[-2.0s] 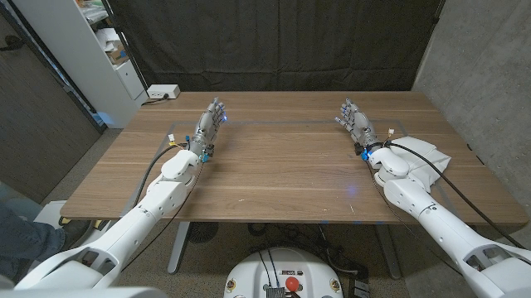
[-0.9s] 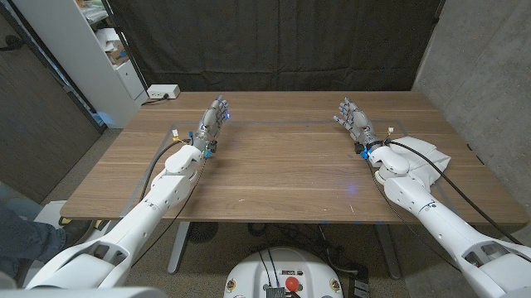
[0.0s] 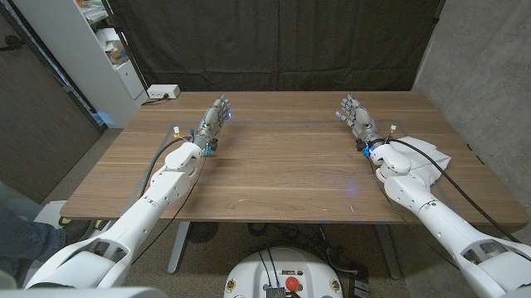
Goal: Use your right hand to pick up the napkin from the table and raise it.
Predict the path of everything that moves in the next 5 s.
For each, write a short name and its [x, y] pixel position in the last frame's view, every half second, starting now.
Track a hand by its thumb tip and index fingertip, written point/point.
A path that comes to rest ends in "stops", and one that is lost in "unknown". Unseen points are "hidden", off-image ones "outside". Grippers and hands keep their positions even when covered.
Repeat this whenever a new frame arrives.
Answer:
right robot hand: [336, 113]/[348, 94] [339, 109]/[352, 91] [341, 108]/[354, 90] [344, 106]/[358, 88] [348, 104]/[361, 86] [351, 102]/[364, 84] [354, 99]/[367, 82] [358, 97]/[370, 80] [362, 95]/[373, 78] [367, 93]/[376, 77] [373, 93]/[381, 77]

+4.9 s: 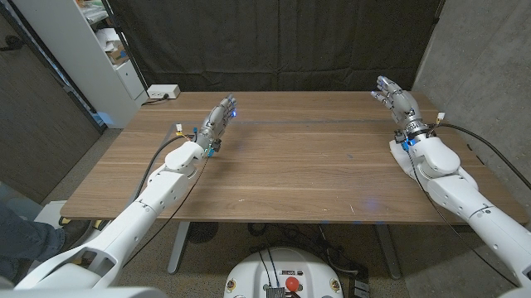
right robot hand: [372, 93]/[380, 77] [377, 92]/[386, 76] [381, 90]/[389, 74] [385, 89]/[392, 72] [388, 88]/[394, 71] [392, 88]/[397, 71] [396, 89]/[400, 73] [398, 86]/[402, 75] [401, 87]/[406, 76] stops

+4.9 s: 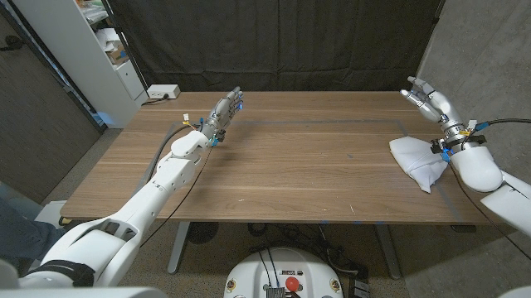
right robot hand: [402, 91]/[408, 79] [399, 94]/[407, 79] [398, 96]/[407, 79] [397, 99]/[407, 81] [396, 103]/[407, 84] [397, 106]/[407, 88] [398, 110]/[407, 92] [398, 115]/[408, 97] [398, 120]/[408, 102] [399, 125]/[409, 107] [399, 130]/[409, 112]

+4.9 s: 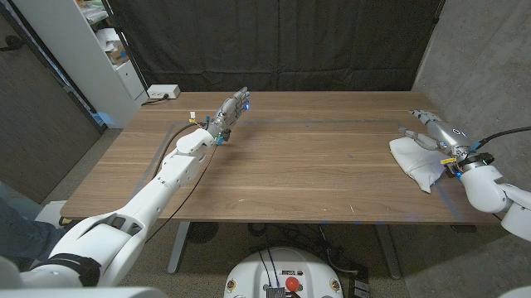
right robot hand: [399, 129]/[409, 111] [399, 133]/[409, 115] [397, 137]/[408, 120] [395, 141]/[406, 124] [395, 144]/[406, 128] [396, 147]/[406, 132] [396, 152]/[406, 137] [397, 156]/[406, 140] [402, 159]/[406, 143] [409, 158]/[407, 146] [412, 156]/[409, 147]

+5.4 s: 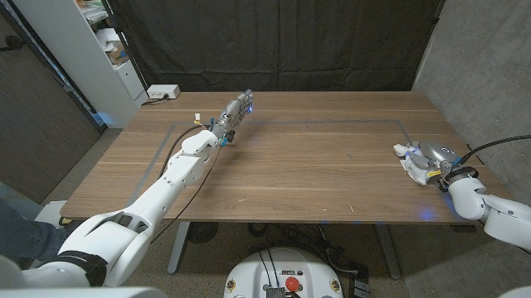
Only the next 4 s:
white napkin: [417, 163] [415, 157] [417, 151] [418, 146] [419, 141] [420, 135] [421, 130] [422, 125] [424, 121]
right robot hand: [410, 154]/[407, 147] [408, 148]/[405, 141] [409, 141]/[407, 135] [411, 136]/[408, 129] [412, 130]/[409, 124] [413, 125]/[410, 118] [414, 119]/[411, 112] [415, 113]/[412, 107] [416, 109]/[413, 102]

